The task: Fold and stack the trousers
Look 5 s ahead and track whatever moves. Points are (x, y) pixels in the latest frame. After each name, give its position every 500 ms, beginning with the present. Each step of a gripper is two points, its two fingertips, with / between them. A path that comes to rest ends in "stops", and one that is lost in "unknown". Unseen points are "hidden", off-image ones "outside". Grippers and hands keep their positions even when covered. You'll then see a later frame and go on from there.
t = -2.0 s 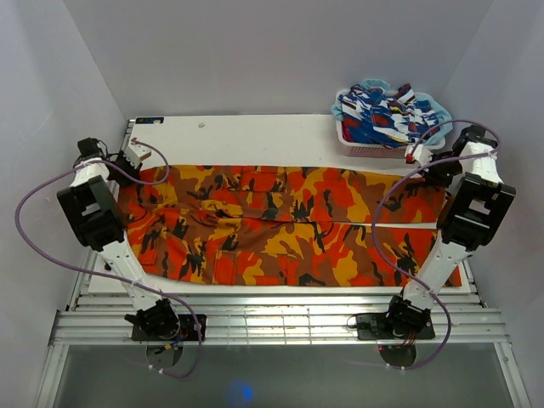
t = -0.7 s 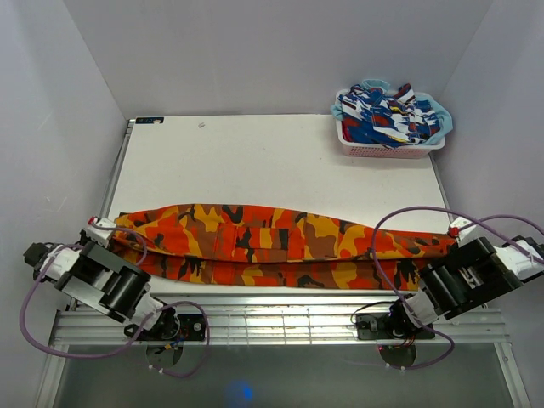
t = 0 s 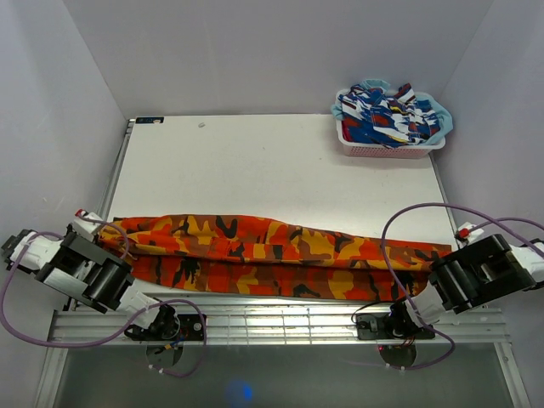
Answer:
orange camouflage trousers: (275, 258) (278, 252) (281, 247) (284, 235) (285, 229) stops
robot's left gripper: (99, 241)/(101, 242) (111, 264)/(113, 266) (117, 244)/(119, 246) (125, 231)/(127, 233) (107, 214)/(124, 235) (122, 208)/(138, 221) (131, 208)/(149, 214) (132, 215)/(151, 221) (132, 215)/(150, 221) (134, 220)/(152, 224) (137, 229)/(155, 231)
robot's right gripper: (450, 273)/(450, 273) (441, 292)/(441, 292) (440, 286)/(440, 286) (441, 248)/(442, 245) (476, 235)/(489, 210) (445, 217)/(460, 194) (435, 217)/(458, 210) (445, 224)/(448, 223) (447, 219)/(458, 213) (442, 235)/(446, 218) (445, 218)/(445, 218)

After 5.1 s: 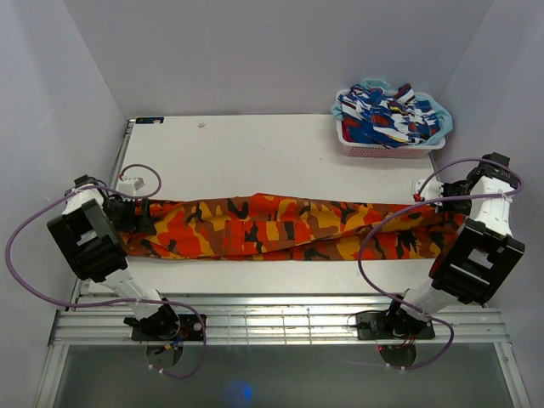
robot's left gripper: (137, 230)/(155, 232) (137, 232)/(154, 232) (146, 210)/(164, 218) (236, 204)/(243, 220) (232, 218)/(241, 233) (228, 217)/(238, 233) (228, 217)/(237, 231) (227, 220)/(235, 235) (226, 222)/(235, 238) (219, 227)/(229, 241) (210, 235)/(221, 248)
robot's right gripper: (446, 207)/(446, 207) (464, 165)/(464, 165) (445, 200)/(450, 180) (409, 200)/(408, 184) (418, 201)/(415, 187) (419, 199)/(419, 199) (435, 193)/(435, 193) (438, 263)/(437, 242) (454, 207)/(471, 194) (435, 227)/(441, 216) (432, 221)/(434, 214)

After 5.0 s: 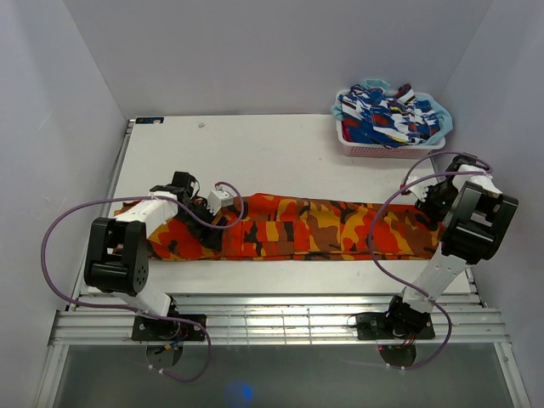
robot's left gripper: (210, 235)/(221, 248) (205, 234)/(216, 246) (204, 234)/(216, 247) (203, 234)/(215, 246) (203, 232)/(215, 244) (200, 232)/(212, 243) (166, 210)/(184, 216) (100, 245)/(120, 233) (117, 260)/(131, 245) (120, 234)/(120, 234) (117, 200)/(117, 200)
robot's right gripper: (432, 221)/(434, 214) (441, 199)/(441, 199) (431, 208)/(433, 200) (453, 240)/(456, 223) (447, 248)/(448, 241) (452, 236)/(452, 236) (458, 246)/(465, 220) (418, 230)/(428, 209) (414, 244)/(429, 228) stops

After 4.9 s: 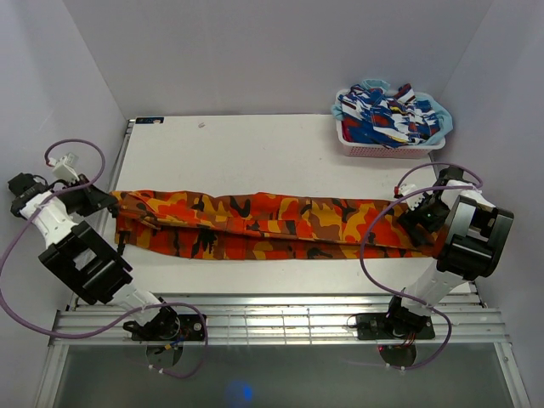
orange camouflage trousers: (283, 226) (284, 224) (283, 224) (283, 224) (283, 224) (283, 224) (283, 224) (283, 224) (283, 224) (282, 232) (281, 238)
robot's left gripper: (115, 198)/(115, 198) (126, 225)/(126, 225) (122, 225)/(122, 225) (119, 236)/(124, 235) (131, 192)/(145, 204) (226, 223)/(229, 240) (227, 226)/(228, 241) (228, 235)/(227, 248) (235, 246)/(235, 248) (236, 260)/(234, 267) (233, 186)/(239, 196)
robot's right gripper: (415, 245)/(432, 228) (416, 245)/(432, 228) (419, 238)/(432, 219) (337, 184)/(346, 165) (313, 189)/(319, 180) (328, 193)/(335, 183) (320, 188)/(327, 177) (303, 187)/(310, 180) (294, 185)/(300, 180) (283, 193)/(285, 190) (284, 234)/(285, 233)

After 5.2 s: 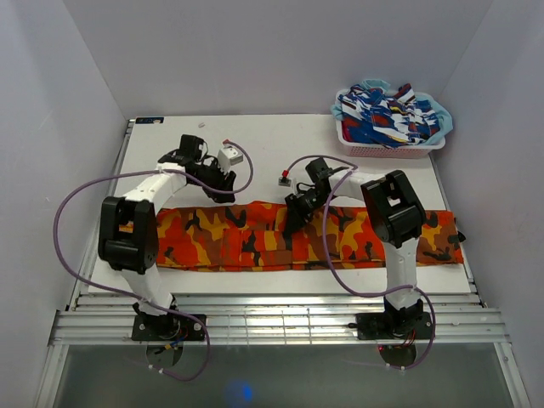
robot's left gripper: (230, 192)/(236, 200) (235, 213)/(235, 213) (234, 230)/(236, 235) (239, 207)/(241, 218) (241, 224)/(241, 224) (240, 245)/(240, 245) (241, 244)/(241, 244) (239, 244)/(239, 244) stops
robot's right gripper: (284, 234)/(285, 232) (281, 205)/(286, 197) (272, 191)/(279, 186) (271, 189)/(278, 185) (268, 192)/(273, 188) (258, 213)/(264, 211) (249, 224)/(256, 222) (240, 224)/(246, 225) (241, 223)/(248, 221) (229, 220)/(237, 219) (216, 230)/(223, 231)

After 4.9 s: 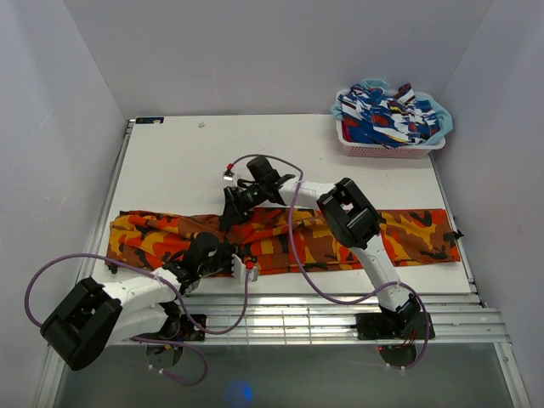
orange camouflage trousers: (280, 241) (279, 242) (278, 242) (278, 242) (278, 242) (278, 242) (275, 241) (273, 241) (272, 241) (267, 241) (259, 233)
robot's left gripper: (238, 246)/(238, 246) (236, 238)/(236, 250) (219, 212)/(232, 229) (208, 193)/(215, 195) (228, 214)/(240, 218) (217, 217)/(230, 222) (211, 215)/(224, 221) (206, 211)/(218, 217) (207, 210)/(220, 218) (200, 214)/(212, 226) (202, 178)/(203, 179)
robot's right gripper: (219, 229)/(226, 229) (214, 223)/(220, 227) (216, 209)/(219, 214) (241, 182)/(245, 183) (270, 233)/(271, 230) (286, 247)/(286, 247) (281, 245)/(281, 245) (280, 246)/(280, 246) (279, 246)/(279, 246) (276, 248)/(276, 248) (271, 246)/(271, 246)

